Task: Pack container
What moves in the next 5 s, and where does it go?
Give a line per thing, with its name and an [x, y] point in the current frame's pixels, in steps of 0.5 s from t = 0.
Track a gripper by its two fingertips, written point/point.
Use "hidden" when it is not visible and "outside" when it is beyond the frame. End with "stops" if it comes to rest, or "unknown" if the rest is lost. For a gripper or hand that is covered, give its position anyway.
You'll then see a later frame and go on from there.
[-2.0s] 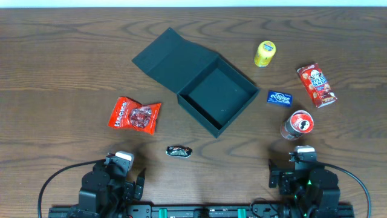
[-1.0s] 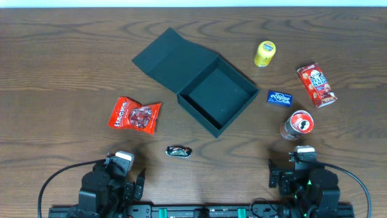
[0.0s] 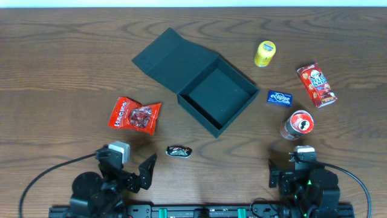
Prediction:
robot's left gripper: [128, 147]/[155, 156] [124, 137]/[154, 144] [126, 132]/[155, 138] [126, 121]/[156, 121] [147, 124]/[172, 122] [160, 126]/[188, 123] [148, 122]/[176, 118] [136, 106]/[163, 100] [137, 108]/[162, 103] [137, 105]/[163, 99] [133, 90]/[160, 87]
robot's right gripper: [271, 161]/[302, 159] [275, 155]/[308, 152] [277, 139]/[312, 134] [278, 118]/[315, 113] [262, 93]/[292, 91] [257, 76]/[286, 77] [262, 78]/[291, 79] [262, 80]/[290, 81] [261, 79]/[288, 80] [260, 81]/[288, 82] [258, 83]/[285, 84]

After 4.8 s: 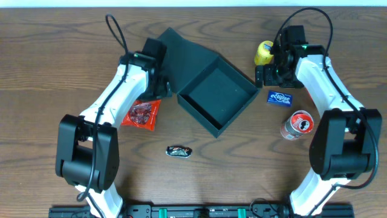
robot's left gripper: [134, 100]/[161, 96] [132, 91]/[159, 91] [135, 93]/[161, 93] [135, 87]/[160, 86] [133, 85]/[159, 84] [121, 68]/[152, 66] [102, 128]/[132, 110] [132, 122]/[148, 95] [137, 122]/[146, 96] [136, 127]/[145, 103] [137, 125]/[144, 106]
robot's right gripper: [258, 83]/[286, 84] [258, 83]/[285, 84] [258, 89]/[285, 90] [239, 100]/[265, 100] [229, 102]/[255, 100] [245, 81]/[275, 77] [266, 97]/[302, 91] [268, 109]/[303, 103] [267, 109]/[302, 103] stops

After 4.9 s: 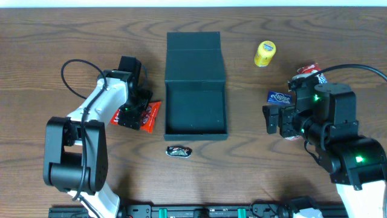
red Hacks candy bag: [135, 114] [134, 115] [130, 116] [142, 94] [176, 97] [210, 104] [210, 109] [208, 111] stops
robot's left gripper: [136, 126]/[145, 105] [139, 119]/[142, 112] [136, 122]/[137, 121] [136, 102]/[137, 101] [192, 103]/[193, 103] [207, 111]/[208, 111] [207, 116]/[208, 116] [205, 118]/[206, 117] [201, 118]/[210, 116] [188, 106]/[213, 104] [140, 92]/[176, 90]
robot's right gripper: [265, 108]/[300, 103] [265, 108]/[300, 103] [265, 107]/[300, 102] [267, 106]/[302, 101] [268, 106]/[304, 101] [268, 106]/[304, 101] [268, 106]/[304, 101] [268, 106]/[304, 102] [269, 106]/[304, 102] [269, 106]/[305, 102] [282, 113]/[319, 117]

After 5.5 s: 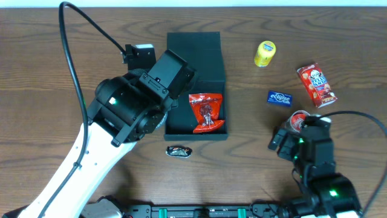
robot's left gripper: [119, 89]/[159, 86] [115, 85]/[155, 81] [116, 84]/[155, 79] [110, 81]/[150, 75] [102, 81]/[141, 73] stops
robot's right gripper: [278, 128]/[309, 139] [276, 131]/[303, 143] [282, 134]/[310, 147] [278, 121]/[305, 133] [281, 117]/[308, 129] [282, 113]/[309, 125] [281, 114]/[307, 125] [284, 115]/[304, 123] [285, 115]/[302, 122] stops

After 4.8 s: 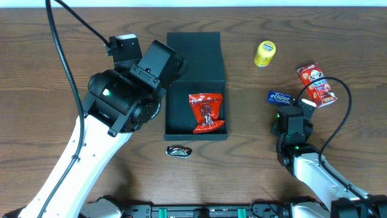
small red Pringles can: hidden hidden [266, 112] [245, 112] [219, 113] [199, 113] [187, 113] [182, 117] [179, 120] [178, 117] [177, 114]
robot's left gripper: [103, 81]/[142, 74] [103, 81]/[142, 74] [88, 88]/[128, 78] [65, 107]/[107, 93] [67, 108]/[110, 94] [67, 108]/[109, 95] [66, 111]/[109, 97] stops
robot's right gripper: [286, 115]/[301, 122] [281, 117]/[297, 122] [269, 111]/[286, 112] [219, 120]/[230, 118] [206, 126]/[216, 130] [188, 113]/[203, 115] [176, 114]/[189, 114] [173, 120]/[186, 119] [172, 121]/[185, 121] [172, 123]/[185, 123] [165, 124]/[190, 122]

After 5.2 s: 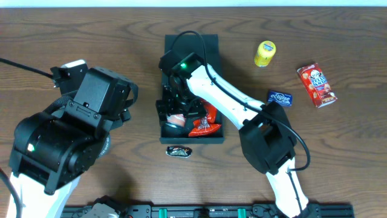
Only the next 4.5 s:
small red Pringles can: [176, 113] [175, 111] [175, 111] [175, 111] [174, 115] [174, 119] [174, 121] [174, 124] stops
robot's right gripper: [163, 125]/[191, 123] [161, 108]/[190, 102] [164, 112]/[183, 91] [165, 110]/[179, 87] [167, 113]/[179, 91] [169, 122]/[181, 101] [166, 134]/[178, 112] [162, 121]/[176, 99] [214, 82]/[245, 69] [238, 86]/[272, 78]

